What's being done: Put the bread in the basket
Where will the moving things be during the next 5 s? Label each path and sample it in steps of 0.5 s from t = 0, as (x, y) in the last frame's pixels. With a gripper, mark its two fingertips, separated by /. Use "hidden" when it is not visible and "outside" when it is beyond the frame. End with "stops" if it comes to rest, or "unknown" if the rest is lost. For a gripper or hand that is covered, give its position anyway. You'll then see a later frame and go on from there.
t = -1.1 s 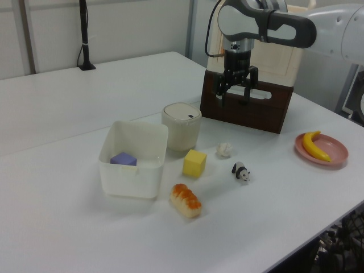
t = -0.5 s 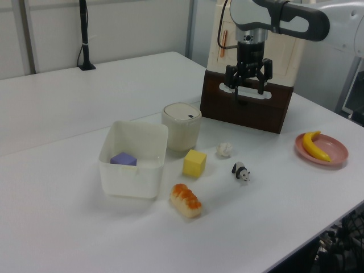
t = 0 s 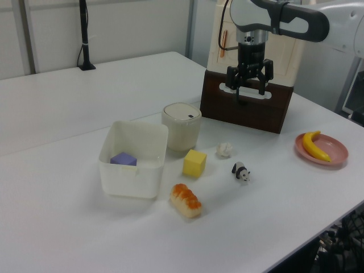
bread roll with orange top: (185, 201) (185, 201) (185, 201) (185, 201) (185, 201) (185, 201) (186, 201) (186, 203) (191, 195) (178, 150) (160, 134)
black robot gripper: (237, 101)/(262, 94) (239, 101)/(263, 94) (237, 103)/(261, 96) (233, 108)/(254, 101) (208, 134)/(227, 125) (192, 162)/(207, 150) (180, 188)/(195, 174) (177, 209)/(189, 194) (186, 195)/(191, 186) (173, 148)/(181, 141) (152, 130)/(169, 129)

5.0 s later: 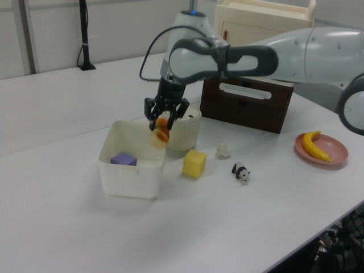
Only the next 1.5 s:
bread roll with orange top: (160, 134) (146, 163) (145, 167) (145, 167)
black robot gripper: (152, 130)/(169, 129) (149, 131)/(176, 129) (181, 119)/(206, 114) (214, 107)/(235, 102)

